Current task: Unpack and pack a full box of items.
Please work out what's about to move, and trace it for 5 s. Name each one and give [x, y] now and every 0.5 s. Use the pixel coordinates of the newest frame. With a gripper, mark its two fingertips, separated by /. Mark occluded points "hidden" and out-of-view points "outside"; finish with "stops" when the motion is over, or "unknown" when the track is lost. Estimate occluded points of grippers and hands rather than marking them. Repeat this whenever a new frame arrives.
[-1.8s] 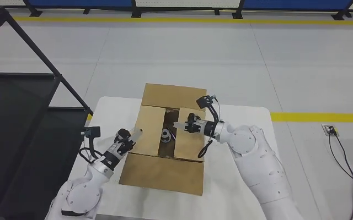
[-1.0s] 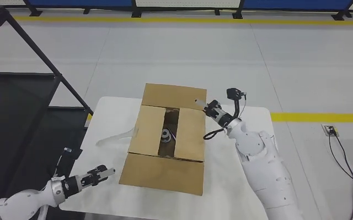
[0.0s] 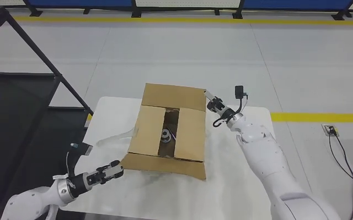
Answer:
robot's left gripper: [122, 166]/[121, 167] [124, 151]/[119, 144] [126, 148]/[123, 139] [126, 149]/[122, 140] [127, 144]/[125, 134] [129, 137]/[134, 126] [134, 133]/[141, 122] [137, 131]/[147, 121] [121, 122]/[125, 109] [81, 128]/[80, 112] [95, 143]/[89, 124]
robot's right gripper: [205, 91]/[210, 103] [206, 91]/[208, 103] [201, 92]/[211, 103] [198, 90]/[205, 101] [205, 90]/[206, 97] [200, 98]/[201, 101] [188, 101]/[193, 112] [183, 110]/[189, 121] [184, 117]/[188, 129] stops

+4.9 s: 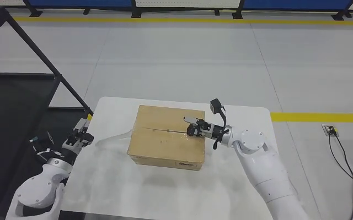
clear packing tape strip: [116, 138] [113, 136] [110, 133] [107, 127] [101, 117] [111, 114] [121, 111] [131, 109] [141, 110] [148, 116] [156, 122]
robot's left gripper: [88, 135]/[84, 118] [116, 153]/[110, 132] [121, 140]/[112, 118] [111, 125]/[99, 107] [110, 117]/[99, 101] [117, 114]/[113, 100] [126, 114]/[127, 101] [139, 117]/[146, 107] [149, 120]/[159, 111] [158, 122]/[171, 114] [165, 124]/[180, 117]
robot's right gripper: [185, 117]/[189, 129] [185, 117]/[189, 129] [185, 117]/[189, 129] [185, 117]/[189, 129] [185, 117]/[189, 129] [185, 117]/[189, 129] [187, 119]/[191, 130] [193, 122]/[195, 133] [197, 124]/[199, 135] [202, 126]/[203, 136] [209, 127]/[207, 137]

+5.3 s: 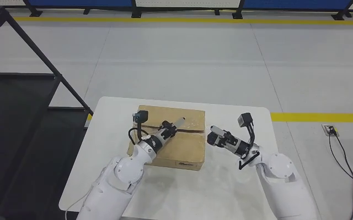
clear packing tape strip: [161, 125] [161, 125] [161, 125] [162, 125] [162, 125] [162, 124] [162, 126] [164, 128] [165, 130] stops
robot's left gripper: [169, 124]/[184, 118] [140, 117]/[142, 106] [112, 134]/[111, 124] [113, 134]/[112, 124] [112, 134]/[109, 125] [111, 134]/[107, 124] [127, 129]/[125, 116] [137, 125]/[138, 111] [142, 124]/[144, 109] stops
robot's right gripper: [212, 127]/[209, 136] [197, 115]/[202, 121] [192, 113]/[203, 117] [191, 107]/[200, 119] [183, 104]/[195, 122] [184, 112]/[187, 116] [185, 117]/[185, 117] [190, 124]/[190, 124] [189, 127]/[190, 128] [190, 125]/[197, 130] [197, 114]/[208, 125]

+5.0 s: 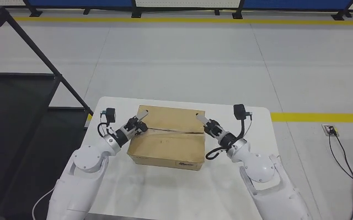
robot's left gripper: [144, 125]/[146, 110] [144, 126]/[146, 111] [145, 126]/[147, 112] [135, 123]/[134, 108] [111, 128]/[103, 115] [101, 134]/[88, 121] [99, 137]/[86, 123] [102, 137]/[90, 123] [106, 136]/[96, 122] [111, 135]/[101, 121] [110, 135]/[100, 121]
robot's right gripper: [197, 114]/[208, 125] [177, 113]/[188, 124] [185, 127]/[185, 127] [182, 131]/[182, 131] [168, 129]/[169, 129] [152, 130]/[152, 130] [139, 131]/[140, 131] [137, 132]/[137, 132] [149, 133]/[149, 133] [161, 132]/[161, 132] [176, 130]/[176, 130]

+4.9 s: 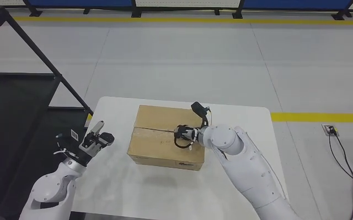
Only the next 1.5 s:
robot's left gripper: [110, 135]/[101, 121] [111, 136]/[101, 121] [110, 135]/[101, 121] [104, 133]/[93, 119]
robot's right gripper: [174, 130]/[174, 130] [187, 130]/[187, 130] [200, 131]/[200, 131] [232, 128]/[232, 131]

